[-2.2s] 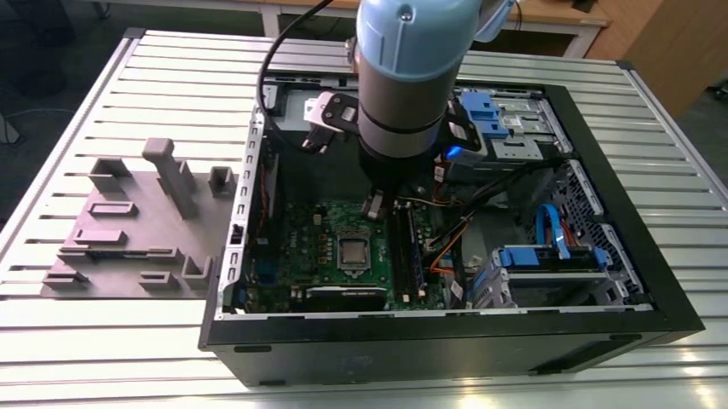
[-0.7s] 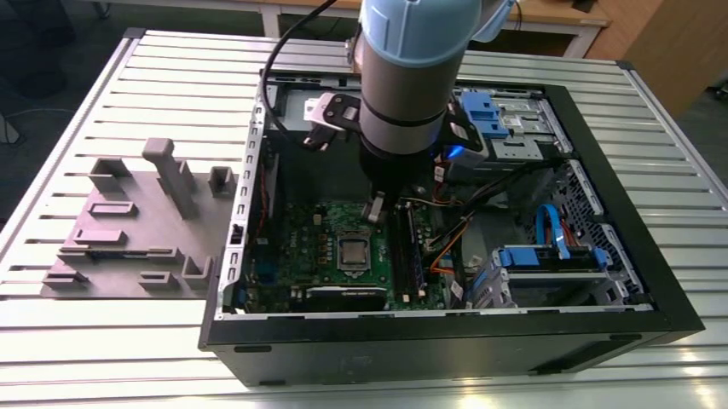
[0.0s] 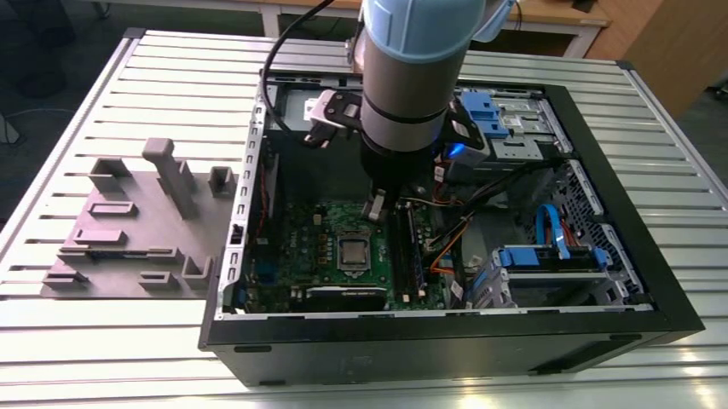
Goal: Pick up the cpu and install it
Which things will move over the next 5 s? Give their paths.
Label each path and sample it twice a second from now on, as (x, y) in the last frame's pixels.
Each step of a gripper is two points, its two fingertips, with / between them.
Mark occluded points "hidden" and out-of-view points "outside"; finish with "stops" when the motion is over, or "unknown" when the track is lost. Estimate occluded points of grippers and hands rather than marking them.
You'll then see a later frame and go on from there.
gripper: (388, 214)/(388, 214) (388, 215)/(387, 215) (387, 216)/(387, 216) (388, 219)/(387, 219) (388, 221)/(388, 221) (388, 227)/(388, 227) (388, 232)/(388, 232) (388, 238)/(387, 238) stops

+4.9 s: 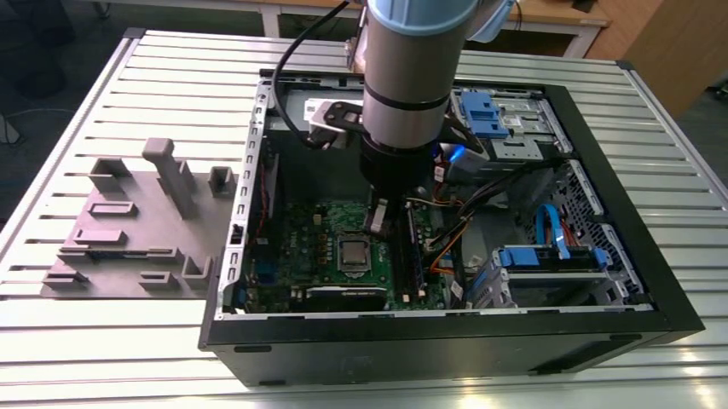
CPU chip: (377, 225) (376, 226) (376, 228) (373, 229) (370, 229) (368, 230) (366, 230) (364, 231) stops

